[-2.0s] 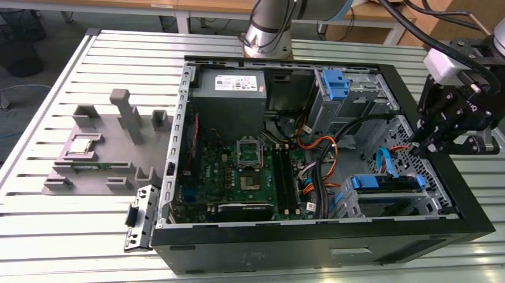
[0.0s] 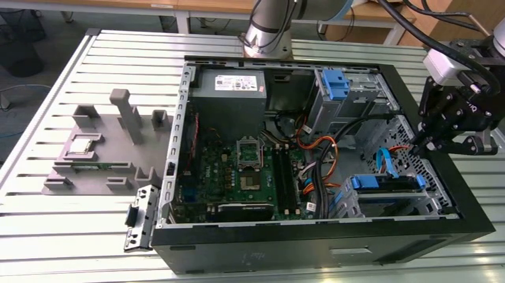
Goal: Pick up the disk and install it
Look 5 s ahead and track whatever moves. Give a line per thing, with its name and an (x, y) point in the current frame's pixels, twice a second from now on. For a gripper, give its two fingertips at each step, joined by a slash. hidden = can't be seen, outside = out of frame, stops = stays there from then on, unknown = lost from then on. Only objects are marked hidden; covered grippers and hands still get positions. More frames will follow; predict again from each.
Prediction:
black robot gripper: (410, 143)/(410, 153) (410, 144)/(410, 154) (410, 146)/(408, 154) (410, 146)/(408, 154) (410, 146)/(408, 154) (410, 146)/(407, 154) (407, 146)/(404, 154) (404, 147)/(402, 155) (403, 149)/(400, 157) (404, 153)/(400, 160) (404, 156)/(401, 164)

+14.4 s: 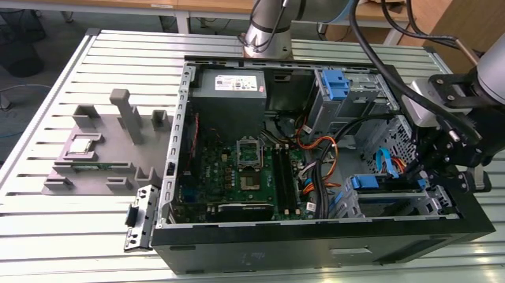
black robot gripper: (405, 171)/(402, 178) (405, 171)/(402, 179) (406, 171)/(403, 179) (406, 171)/(404, 179) (407, 171)/(404, 179) (407, 171)/(405, 179) (408, 171)/(405, 179) (408, 170)/(406, 178) (408, 170)/(406, 178) (408, 167)/(408, 176) (407, 163)/(411, 174)

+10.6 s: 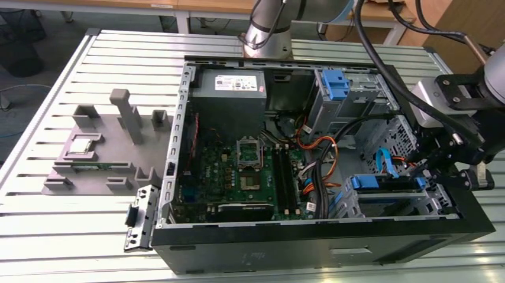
black robot gripper: (407, 162)/(412, 175) (407, 162)/(411, 174) (408, 163)/(409, 173) (408, 163)/(408, 173) (407, 164)/(406, 172) (405, 164)/(402, 172) (403, 165)/(400, 173) (402, 167)/(399, 175) stops

